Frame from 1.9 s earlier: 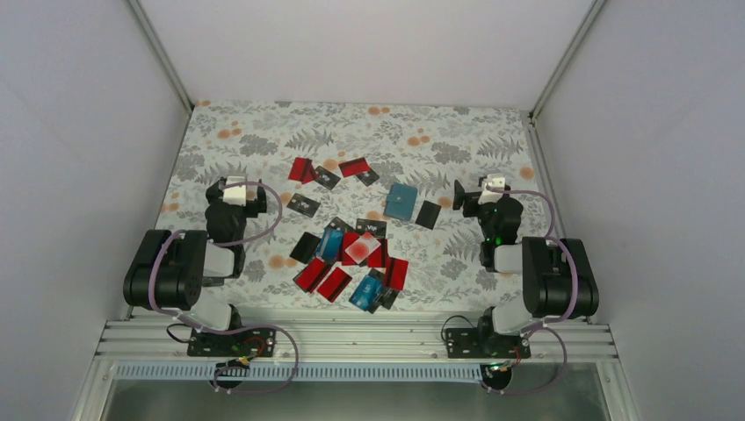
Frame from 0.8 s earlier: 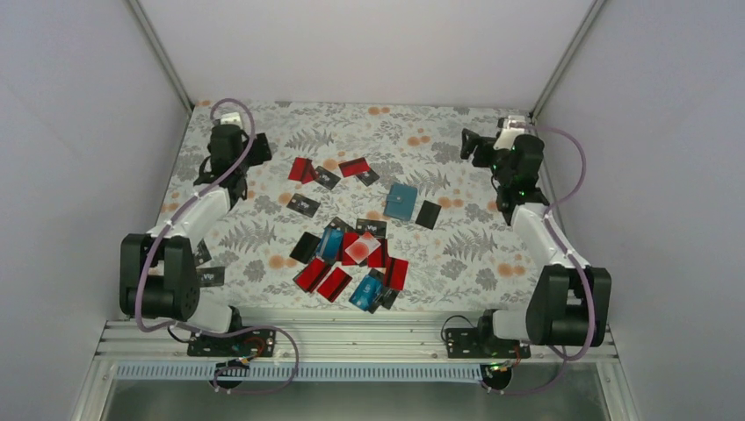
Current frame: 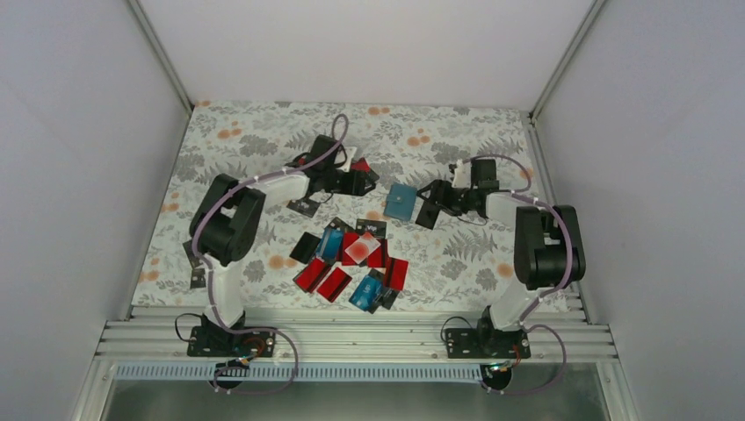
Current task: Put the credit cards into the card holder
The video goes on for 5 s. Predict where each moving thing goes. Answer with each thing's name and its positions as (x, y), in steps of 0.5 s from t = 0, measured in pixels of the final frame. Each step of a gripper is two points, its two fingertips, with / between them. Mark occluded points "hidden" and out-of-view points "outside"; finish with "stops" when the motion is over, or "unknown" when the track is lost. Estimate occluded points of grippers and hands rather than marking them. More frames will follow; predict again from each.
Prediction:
teal card holder: (400, 201) (400, 201) (397, 201) (394, 201) (386, 189) (370, 182) (366, 181) (367, 176) (369, 168) (373, 169) (377, 164)
robot's left gripper: (358, 185)/(374, 186) (376, 194)/(389, 195) (385, 196)/(392, 197) (377, 198)/(389, 200) (346, 185)/(361, 186) (356, 176)/(365, 180) (364, 177)/(367, 178) (367, 169)/(369, 171) (369, 162)/(370, 163) (375, 166)/(376, 167) (373, 157)/(378, 165)
robot's right gripper: (418, 193)/(431, 201) (411, 202)/(421, 209) (408, 202)/(413, 206) (406, 202)/(408, 203) (398, 189)/(399, 190) (382, 180)/(383, 180) (377, 180)/(378, 180) (375, 178)/(391, 172) (379, 185)/(385, 177) (379, 183)/(380, 177) (376, 177)/(377, 176)

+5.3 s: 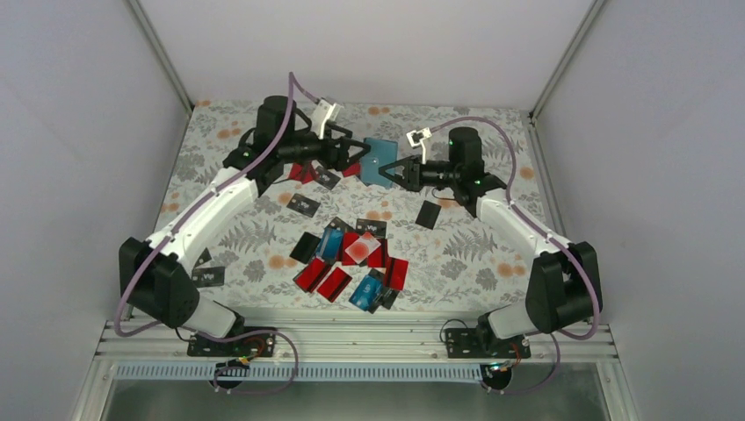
teal card holder: (378, 162) (382, 160) (381, 162) (382, 163) (384, 162) (385, 162) (384, 163) (383, 165) (379, 180) (384, 196) (387, 192)
robot's left gripper: (352, 135)/(369, 148) (355, 147)/(373, 156) (365, 151)/(382, 160) (359, 154)/(379, 163) (324, 150)/(346, 155) (331, 153)/(351, 161) (357, 162)/(373, 169) (365, 163)/(367, 164) (363, 182)/(363, 182) (370, 195)/(370, 195) (377, 187)/(378, 187)
robot's right gripper: (380, 170)/(381, 169) (382, 166)/(384, 166) (379, 170)/(382, 170) (381, 170)/(383, 170) (385, 171)/(388, 170) (385, 169)/(388, 169) (384, 170)/(387, 170) (384, 171)/(387, 171) (381, 191)/(387, 192) (388, 202)/(405, 207) (387, 192)/(406, 195)

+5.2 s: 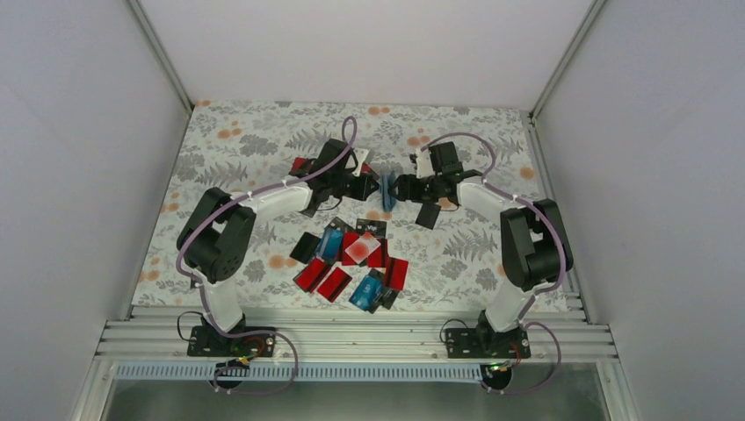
robot's left gripper: (377, 187)/(378, 187) (376, 187)/(377, 187) (358, 187)/(358, 187) (342, 190)/(351, 191) (361, 186)/(370, 188) (367, 196)/(374, 198) (373, 194)/(383, 198) (366, 193)/(387, 200) (355, 197)/(378, 207) (350, 248)/(366, 258) (350, 267)/(363, 276)
robot's right gripper: (389, 191)/(405, 194) (396, 198)/(403, 199) (401, 197)/(403, 198) (403, 195)/(405, 195) (404, 206)/(407, 206) (405, 212)/(410, 213) (402, 212)/(410, 214) (400, 209)/(418, 212) (399, 212)/(418, 214) (387, 266)/(402, 270) (371, 298)/(388, 306)

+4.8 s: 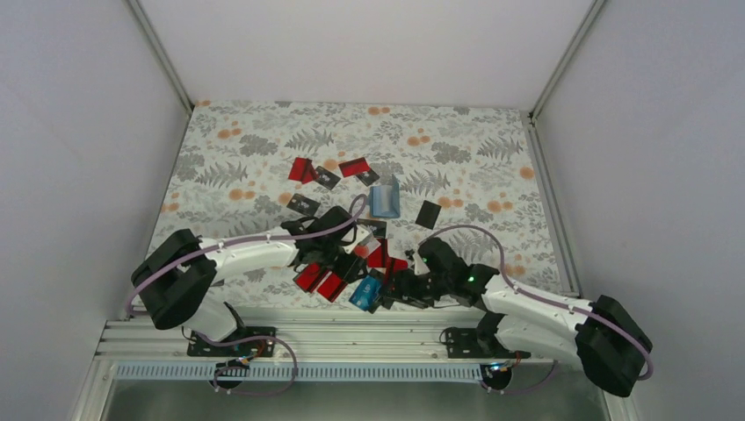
blue credit card: (367, 291) (367, 291) (367, 291) (367, 291) (367, 291) (365, 290) (368, 291) (373, 293) (378, 273) (385, 219) (381, 191)
black VIP card: (371, 293) (371, 293) (371, 293) hidden hidden hidden hidden hidden hidden (395, 183) (388, 179)
red card with black stripe: (396, 273) (396, 273) (396, 273) (396, 273) hidden (396, 273) (396, 273) (396, 272) (395, 267) (392, 257) (391, 252)
robot's left gripper: (352, 264)/(365, 274) (352, 270)/(365, 278) (356, 275)/(368, 283) (358, 279)/(369, 286) (359, 282)/(370, 289) (358, 279)/(371, 287) (362, 285)/(375, 293) (365, 294)/(377, 303) (362, 300)/(375, 308) (353, 217)/(372, 226) (349, 169)/(364, 179)
robot's right gripper: (380, 291)/(396, 298) (364, 304)/(382, 314) (365, 304)/(381, 314) (364, 308)/(373, 313) (363, 298)/(368, 301) (357, 305)/(375, 315) (362, 307)/(377, 316) (373, 310)/(381, 315) (378, 302)/(379, 303) (390, 235)/(391, 236) (381, 202)/(382, 201)

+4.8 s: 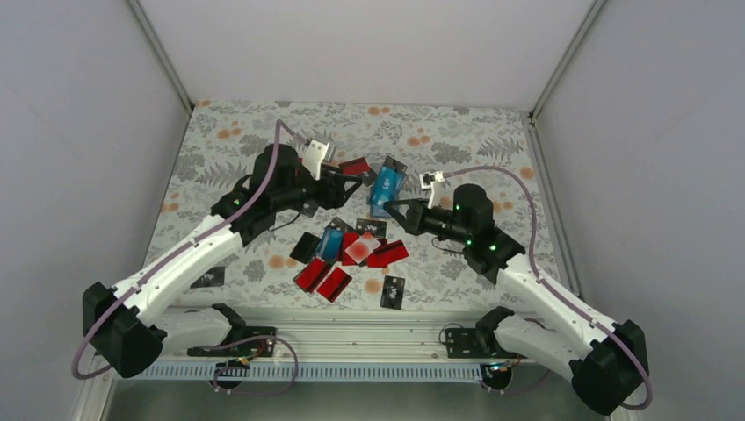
blue credit card: (384, 190) (377, 193) (370, 197) (363, 200) (362, 198) (353, 198) (346, 231) (340, 250) stops
black VIP card: (391, 177) (383, 182) (374, 187) (367, 192) (368, 189) (345, 168) (325, 165) (329, 166) (353, 164) (367, 163) (368, 164)
robot's left gripper: (343, 173)/(361, 181) (351, 160)/(360, 171) (360, 155)/(364, 164) (362, 163)/(363, 166) (362, 167)/(362, 167) (346, 153)/(347, 153) (324, 151)/(325, 151) (331, 152)/(331, 152) (356, 144)/(357, 144) (361, 145)/(361, 145) (363, 144)/(363, 144)
robot's right gripper: (385, 204)/(386, 204) (376, 208)/(376, 207) (371, 214)/(372, 213) (369, 216)/(370, 214) (369, 214)/(370, 212) (359, 208)/(360, 207) (343, 218)/(349, 217) (353, 203)/(367, 197) (371, 188)/(377, 178) (372, 173)/(374, 166) (371, 173)/(371, 172)

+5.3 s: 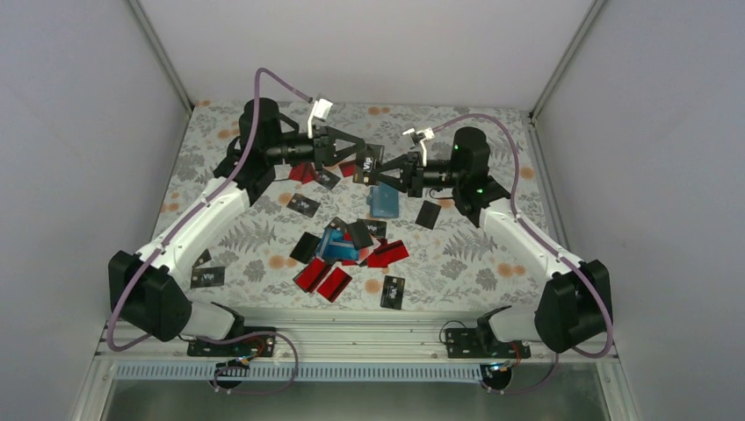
black VIP card: (368, 164) (387, 166) (416, 178) (421, 183) (421, 183) (419, 184) (411, 185) (400, 185) (393, 188) (395, 192) (400, 192)
robot's left gripper: (364, 144)/(364, 144) (350, 144)/(368, 151) (357, 181)/(380, 186) (356, 189)/(376, 194) (359, 191)/(381, 196) (362, 192)/(381, 197) (372, 188)/(373, 188) (375, 183)/(376, 183) (379, 177)/(379, 177) (381, 175)/(381, 175) (370, 181)/(370, 181)
robot's right gripper: (371, 173)/(371, 172) (390, 172)/(392, 171) (420, 185)/(422, 185) (422, 190)/(424, 190) (422, 190)/(424, 190) (421, 191)/(423, 191) (411, 198)/(412, 198) (401, 192)/(403, 192) (394, 194)/(395, 194) (392, 199)/(393, 199) (401, 198)/(402, 198)

